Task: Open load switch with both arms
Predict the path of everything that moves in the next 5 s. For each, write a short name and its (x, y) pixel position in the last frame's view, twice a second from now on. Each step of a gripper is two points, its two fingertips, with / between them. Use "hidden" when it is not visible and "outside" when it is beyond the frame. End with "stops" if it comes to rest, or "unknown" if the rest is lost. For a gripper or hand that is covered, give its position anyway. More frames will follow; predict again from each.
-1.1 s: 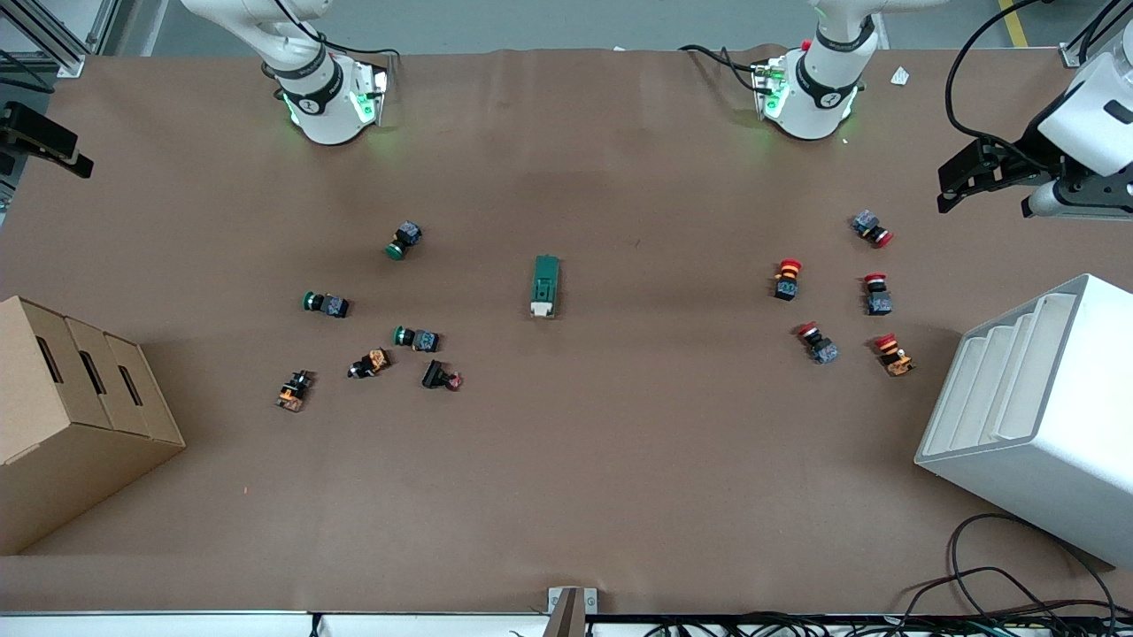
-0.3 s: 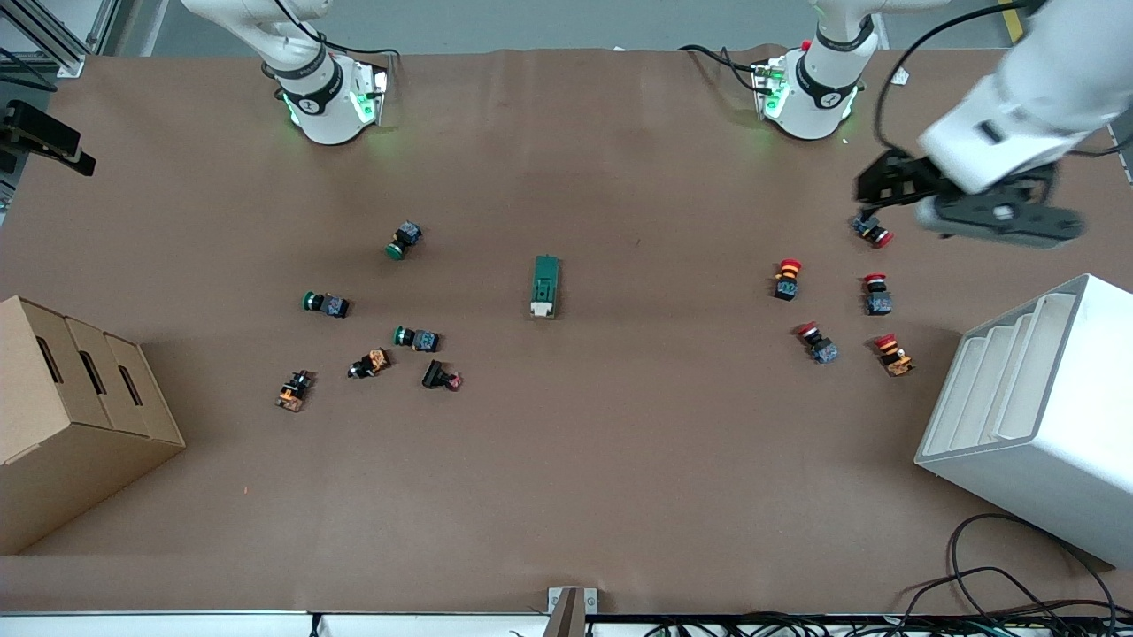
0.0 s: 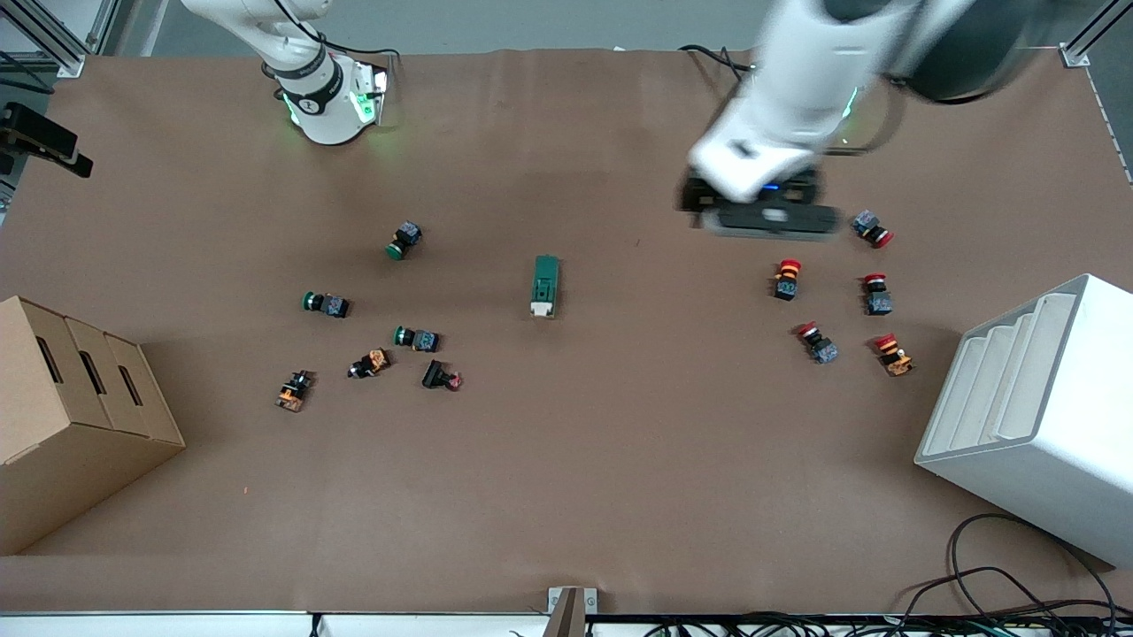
robot's left gripper: (701, 224)/(770, 228) (552, 223)/(609, 214) (524, 250)/(569, 236) (517, 264)/(560, 257) (525, 267)/(567, 267) stops
robot's right gripper: (10, 167)/(87, 170) (41, 212)/(112, 216) (112, 237)/(176, 255) (299, 259)/(343, 300) (436, 282)/(455, 330) (508, 285)/(519, 330) (526, 271)/(536, 315) (524, 255)/(535, 299) (522, 238)/(532, 283) (527, 229)/(537, 274) (527, 220)/(538, 264)

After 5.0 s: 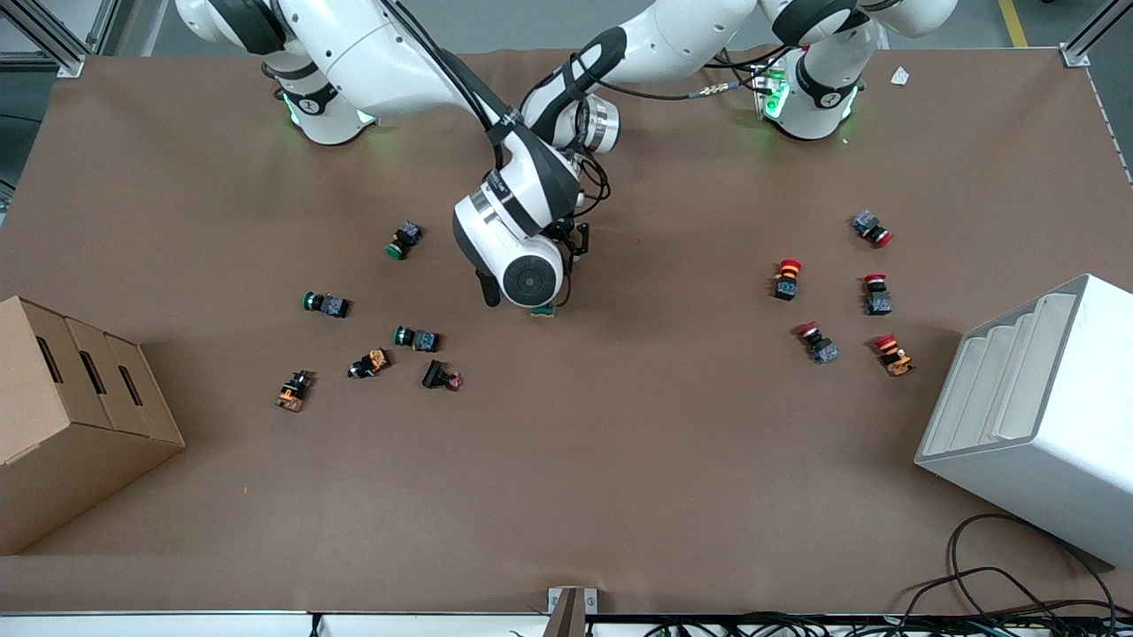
robot's left gripper: (527, 267)/(568, 274) (527, 267)/(568, 274) (527, 267)/(568, 274) (534, 276)/(576, 279) (512, 273)/(558, 268) (518, 282)/(571, 272) (603, 309)/(665, 289) (731, 333)/(801, 318) (850, 282)/(928, 278) (929, 266)/(1009, 268) (951, 229)/(1031, 232)
robot's right gripper: (527, 220)/(538, 264) (528, 218)/(539, 261) (503, 244)/(519, 288) (367, 298)/(410, 332) (212, 326)/(271, 337) (108, 303)/(174, 307) (91, 296)/(159, 300) (82, 281)/(153, 284) (87, 272)/(157, 274) (72, 255)/(144, 257) (52, 216)/(126, 218)

